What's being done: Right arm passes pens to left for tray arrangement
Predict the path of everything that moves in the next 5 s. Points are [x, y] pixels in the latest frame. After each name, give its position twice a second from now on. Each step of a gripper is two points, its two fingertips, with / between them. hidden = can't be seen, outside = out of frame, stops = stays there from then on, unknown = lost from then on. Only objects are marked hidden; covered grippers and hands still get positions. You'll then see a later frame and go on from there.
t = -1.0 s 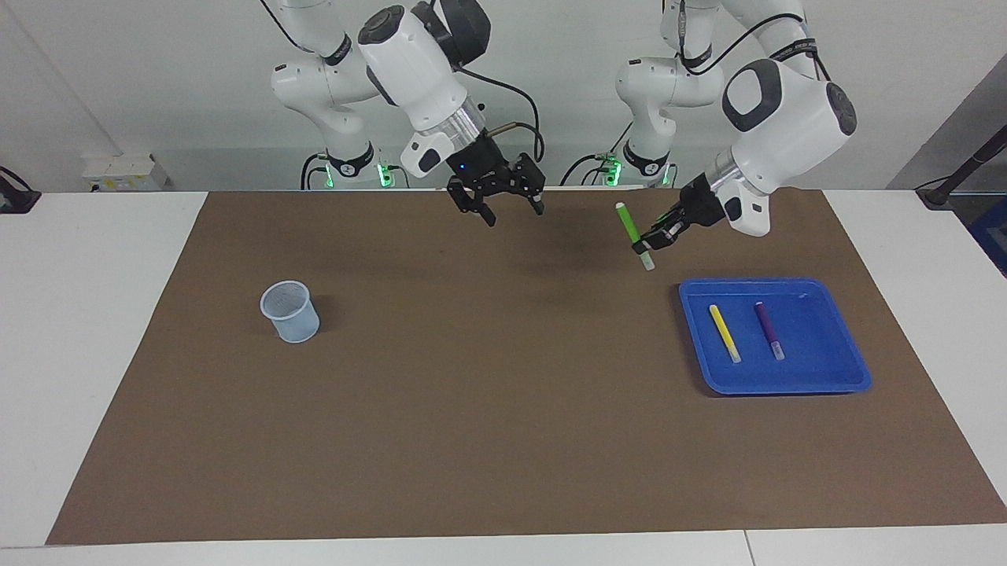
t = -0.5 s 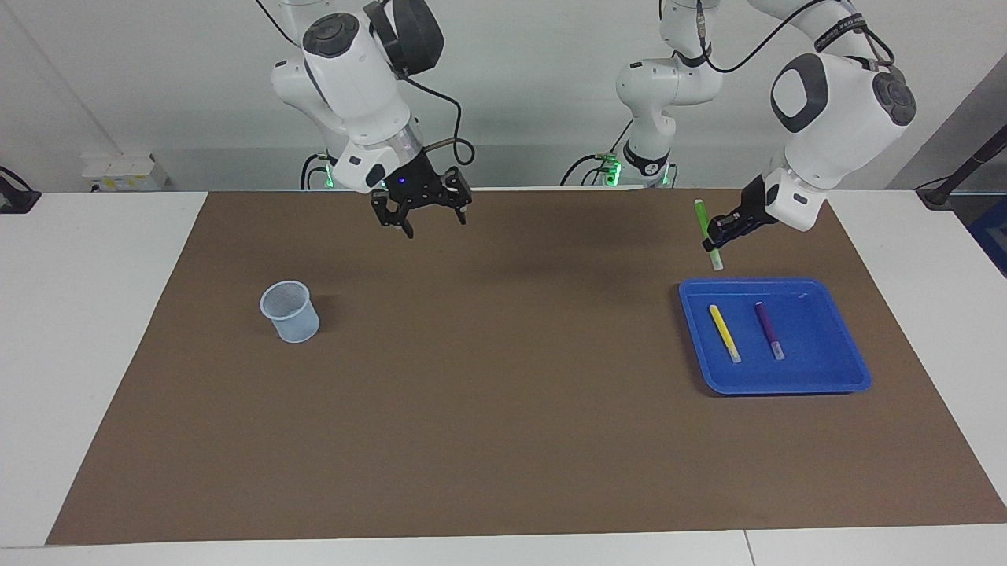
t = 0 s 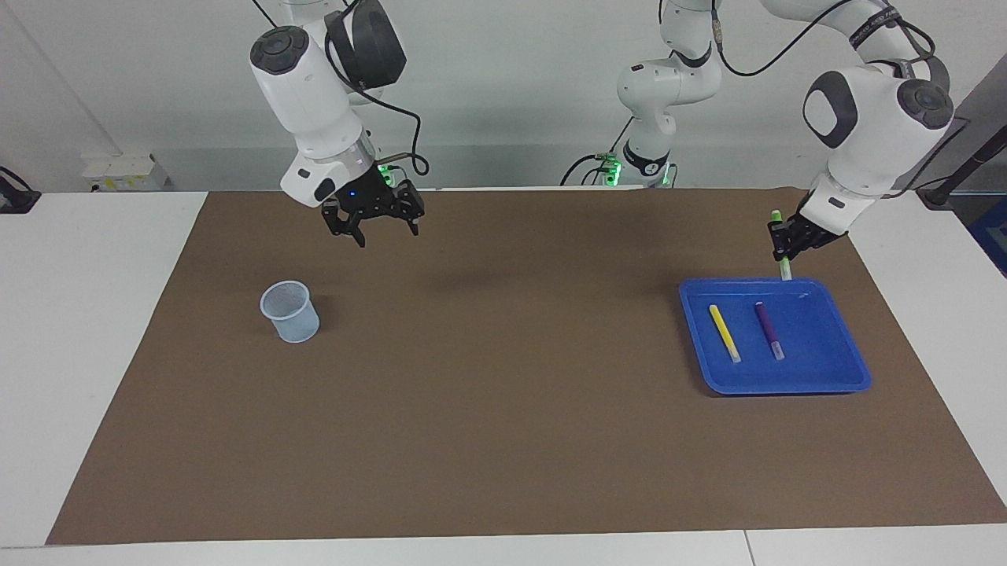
green pen: [780, 245] [797, 276] [807, 303] [802, 322] stops
robot's left gripper: [780, 258]/[789, 257] [800, 292]/[809, 291] [805, 316]/[814, 315] [801, 332]/[810, 332] [798, 338]/[809, 337] [786, 334]/[829, 332] [808, 320]/[853, 317] [805, 299]/[853, 290] [786, 270]/[837, 264] [768, 220]/[822, 216] [759, 202]/[811, 198]
robot's right gripper: [365, 244]/[414, 233] [317, 250]/[370, 243] [296, 264]/[352, 257] [301, 255]/[356, 248] [285, 260]/[341, 255] [284, 259]/[340, 254] [278, 241]/[334, 238] [277, 242]/[332, 239] [271, 234]/[328, 230] [242, 224]/[299, 223] [243, 224]/[300, 223]

